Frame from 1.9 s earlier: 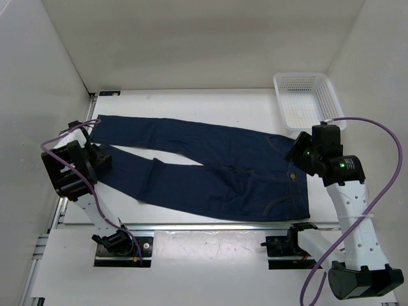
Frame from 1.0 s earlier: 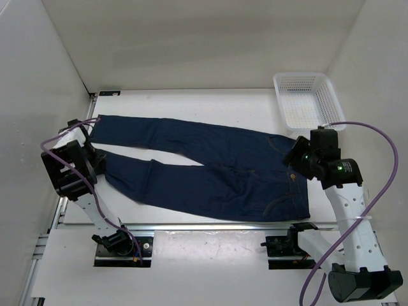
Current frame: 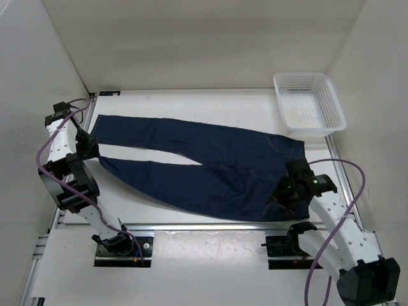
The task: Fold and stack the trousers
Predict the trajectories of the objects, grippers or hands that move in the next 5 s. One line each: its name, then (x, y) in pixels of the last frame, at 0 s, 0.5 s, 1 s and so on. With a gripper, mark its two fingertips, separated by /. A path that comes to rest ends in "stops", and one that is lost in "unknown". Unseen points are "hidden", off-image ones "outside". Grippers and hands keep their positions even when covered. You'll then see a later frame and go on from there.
dark blue denim trousers: (212, 170) (212, 170) (211, 170) (210, 166) (209, 166) (208, 166) (209, 166) (210, 164) (206, 157) (212, 148) (213, 146)
robot's left gripper: (97, 155)/(98, 155) (98, 155)/(98, 155) (97, 153)/(97, 153) (93, 145)/(93, 145) (91, 138)/(92, 138) (92, 138)/(92, 138) (92, 139)/(93, 139) (93, 139)/(94, 139) (92, 137)/(93, 137) (94, 121)/(94, 121) (99, 123)/(99, 123)
robot's right gripper: (268, 202)/(278, 210) (259, 207)/(270, 212) (259, 211)/(262, 213) (262, 201)/(263, 201) (255, 203)/(265, 208) (253, 216)/(262, 220) (254, 216)/(262, 221) (261, 212)/(261, 212) (270, 183)/(270, 183) (278, 155)/(278, 155) (274, 138)/(274, 138)

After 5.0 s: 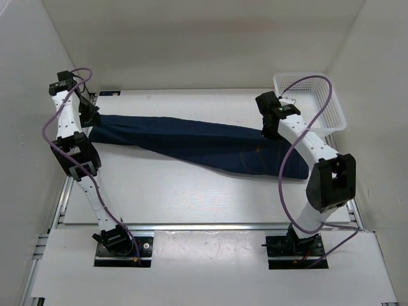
dark blue denim trousers: (213, 146) (213, 146) (213, 146) (213, 146) (213, 146) (211, 145) (213, 149) (215, 154) (215, 156) stops
robot's left gripper: (99, 123)/(99, 123) (95, 125)/(108, 111) (102, 127)/(102, 127) (109, 154)/(122, 142) (117, 143)/(124, 136) (120, 136)/(120, 136) (118, 149)/(118, 149) (106, 157)/(109, 154) (116, 147)/(124, 139) (117, 146)/(121, 142) (118, 144)/(118, 144)
robot's right gripper: (274, 138)/(274, 138) (268, 125)/(285, 131) (278, 141)/(282, 142) (275, 169)/(287, 181) (273, 167)/(281, 180) (283, 163)/(283, 163) (291, 172)/(291, 172) (294, 186)/(294, 186) stops

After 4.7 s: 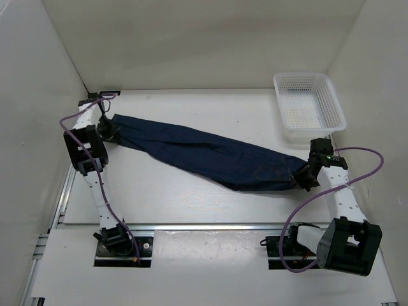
dark blue denim trousers: (215, 156) (214, 160) (215, 167) (218, 177) (218, 177) (218, 177) (217, 176) stops
robot's left gripper: (119, 144)/(119, 143) (117, 148)/(117, 148) (108, 166)/(108, 166) (96, 165)/(107, 154) (97, 161)/(106, 152) (97, 165)/(105, 158) (101, 160)/(101, 160) (93, 135)/(103, 124) (97, 144)/(101, 139) (98, 161)/(106, 153) (101, 157)/(101, 157)
robot's right gripper: (293, 185)/(293, 185) (294, 185)/(294, 185) (296, 192)/(296, 192) (294, 183)/(307, 197) (295, 178)/(306, 191) (293, 178)/(304, 190) stops

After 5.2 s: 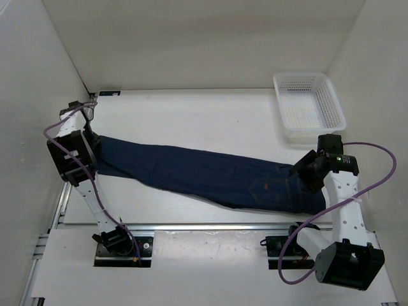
robot's left gripper: (98, 155)/(98, 155) (79, 155)/(90, 144) (82, 152)/(88, 145) (113, 161)/(115, 159) (115, 152)/(118, 150) (116, 154)/(119, 151) (115, 153)/(118, 151) (113, 150)/(115, 148) (115, 152)/(121, 148) (109, 144)/(115, 140) (98, 143)/(104, 138)
robot's right gripper: (291, 175)/(303, 187) (291, 175)/(302, 188) (291, 176)/(302, 188) (286, 183)/(297, 194) (288, 174)/(294, 180) (286, 172)/(292, 179) (291, 175)/(291, 175) (299, 158)/(299, 158) (303, 150)/(303, 150) (303, 152)/(303, 152) (301, 155)/(301, 155)

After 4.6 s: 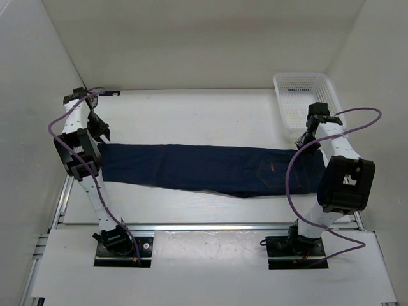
robot's left gripper: (106, 143)/(109, 140) (96, 143)/(103, 137) (100, 144)/(104, 141) (93, 140)/(98, 135) (98, 153)/(104, 149) (101, 151)/(101, 151) (97, 145)/(97, 145) (93, 141)/(93, 141) (92, 138)/(92, 138) (92, 139)/(105, 129) (92, 153)/(100, 147)
robot's right gripper: (303, 153)/(303, 153) (301, 155)/(301, 155) (299, 154)/(299, 154) (298, 153)/(298, 153) (297, 153)/(297, 153) (296, 153)/(296, 153) (297, 152)/(297, 152) (302, 150)/(302, 150) (311, 144)/(311, 144) (305, 134)/(319, 147) (307, 155)/(307, 155)

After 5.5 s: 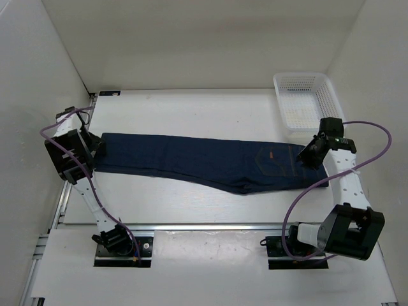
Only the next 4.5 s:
dark blue denim trousers: (219, 163) (219, 163) (214, 163) (214, 165) (214, 165) (216, 165) (218, 164) (223, 164) (227, 166) (228, 167)
robot's left gripper: (94, 165)/(104, 156) (95, 163)/(98, 160) (87, 151)/(87, 151) (81, 173)/(91, 161) (91, 173)/(95, 167) (90, 165)/(90, 164) (111, 127)/(111, 126) (181, 132)/(181, 132) (198, 141)/(198, 141) (201, 151)/(221, 145)

